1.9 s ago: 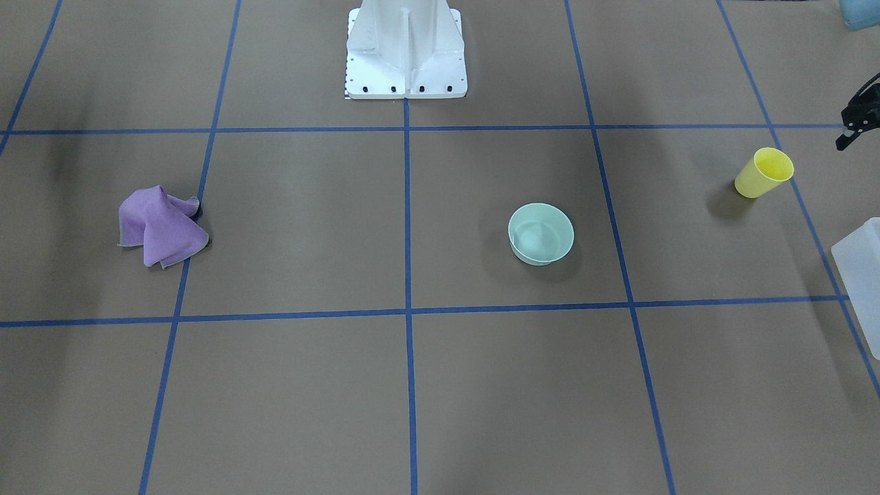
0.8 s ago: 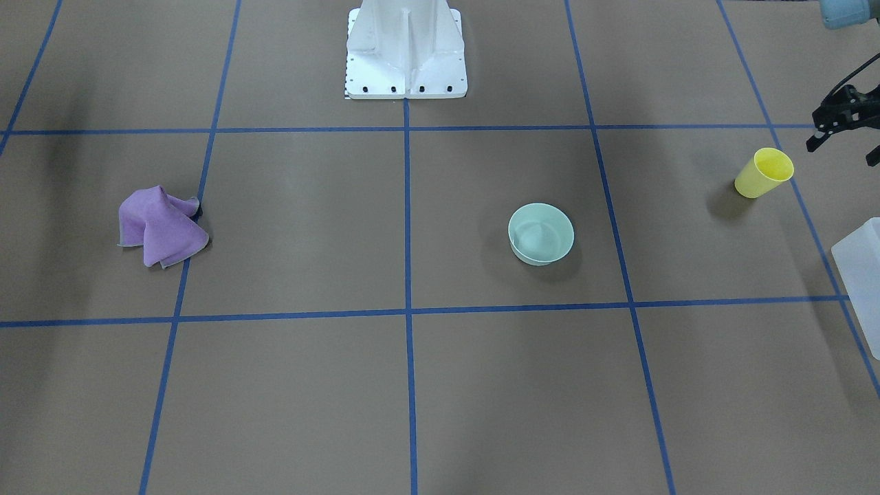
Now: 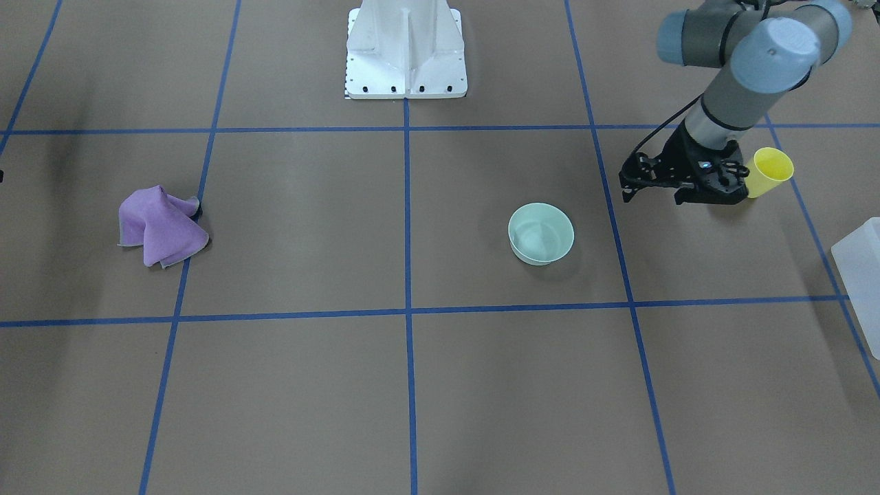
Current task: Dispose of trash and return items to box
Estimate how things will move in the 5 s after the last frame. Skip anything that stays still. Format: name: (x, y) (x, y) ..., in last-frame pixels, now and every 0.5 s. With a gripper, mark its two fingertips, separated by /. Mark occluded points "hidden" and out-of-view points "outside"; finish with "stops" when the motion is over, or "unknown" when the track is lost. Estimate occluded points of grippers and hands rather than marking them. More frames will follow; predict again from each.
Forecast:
mint green bowl: (540, 234) (540, 234) (540, 234) (538, 231) (535, 228) (563, 227) (660, 231) hidden hidden hidden hidden
purple cloth: (162, 227) (162, 227) (162, 227) (162, 227) (162, 227) (162, 227) (163, 227) (164, 229) (165, 230) (159, 232) (59, 238)
robot's left gripper: (676, 201)/(628, 198) (612, 218)/(568, 216) (597, 227)/(557, 226) (579, 229)/(554, 228) (559, 227)/(558, 227) (574, 227)/(573, 227) (716, 230)/(715, 230) (879, 242)/(878, 242) outside outside outside
robot's right gripper: (9, 172)/outside (15, 175)/outside (17, 176)/outside (17, 176)/outside (21, 179)/outside (60, 193)/(6, 208) (163, 205)/(114, 214) (199, 201)/(155, 209) (178, 207)/(171, 208) (148, 212)/(147, 212) (37, 205)/(36, 205)

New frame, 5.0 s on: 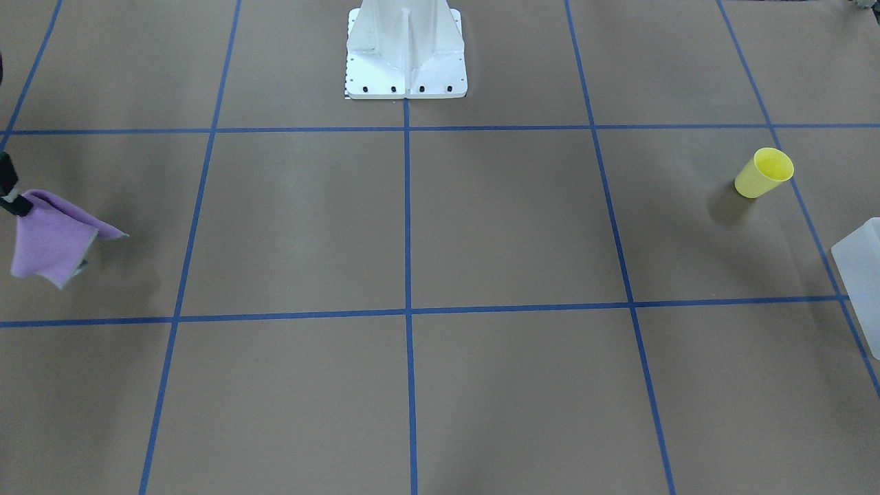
robot's left gripper: outside outside outside outside (843, 182)/(805, 188) (781, 176)/(746, 187) (776, 168)/(743, 180) (770, 171)/(746, 180) (746, 175)/(745, 176) (795, 193)/(794, 194) outside
robot's right gripper: (41, 205)/(40, 205) outside outside outside outside outside outside outside outside outside outside

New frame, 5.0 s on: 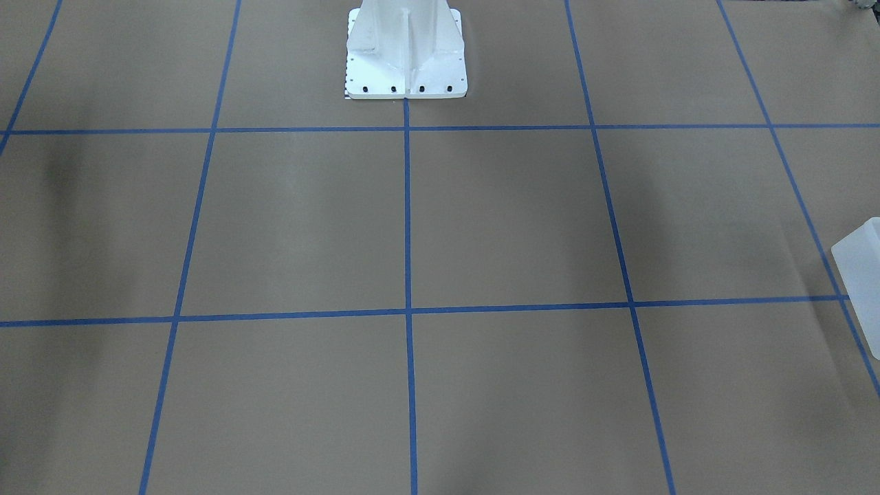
robot's left gripper: outside outside outside outside outside outside outside (845, 172)/(791, 174) (809, 151)/(757, 150) stops
robot's right gripper: outside outside (17, 176)/outside (18, 176)/outside (18, 176)/outside (18, 177)/outside (18, 176)/outside (12, 159)/outside (12, 147)/outside outside outside

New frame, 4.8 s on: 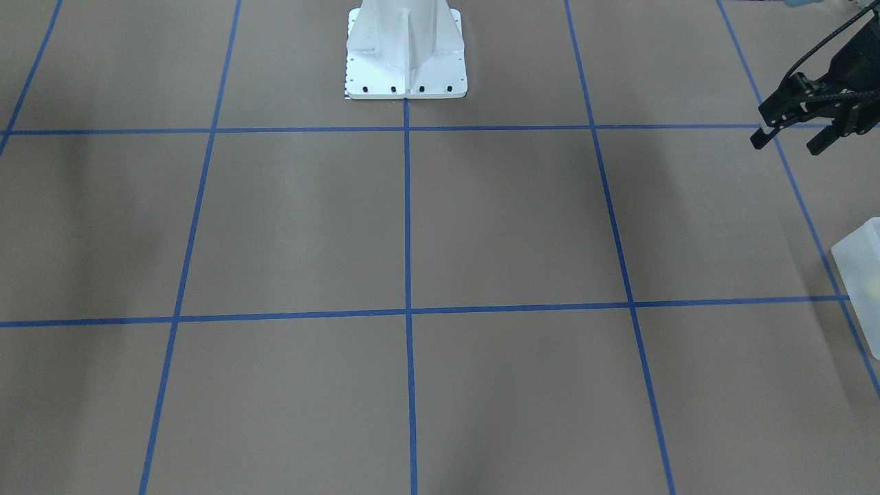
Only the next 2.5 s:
robot's left gripper: (808, 152)/(754, 147) (811, 148)/(758, 142) (820, 144)/(766, 137) (836, 135)/(782, 129) (843, 123)/(789, 117) (866, 138)/(809, 129)

